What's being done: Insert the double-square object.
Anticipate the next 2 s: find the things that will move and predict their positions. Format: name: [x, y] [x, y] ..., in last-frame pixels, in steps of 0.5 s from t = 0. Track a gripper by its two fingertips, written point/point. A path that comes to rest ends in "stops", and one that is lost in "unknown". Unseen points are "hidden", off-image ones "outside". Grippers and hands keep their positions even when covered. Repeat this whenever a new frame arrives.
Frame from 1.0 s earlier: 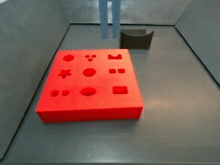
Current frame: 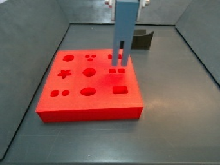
blue two-pronged double-square peg: [123, 31] [127, 37] [125, 40] [123, 41] [118, 50]
robot gripper: [113, 20]/[137, 21] [117, 27]/[141, 28] [115, 30]/[139, 31] [113, 31]/[136, 32] [108, 42]/[130, 43]

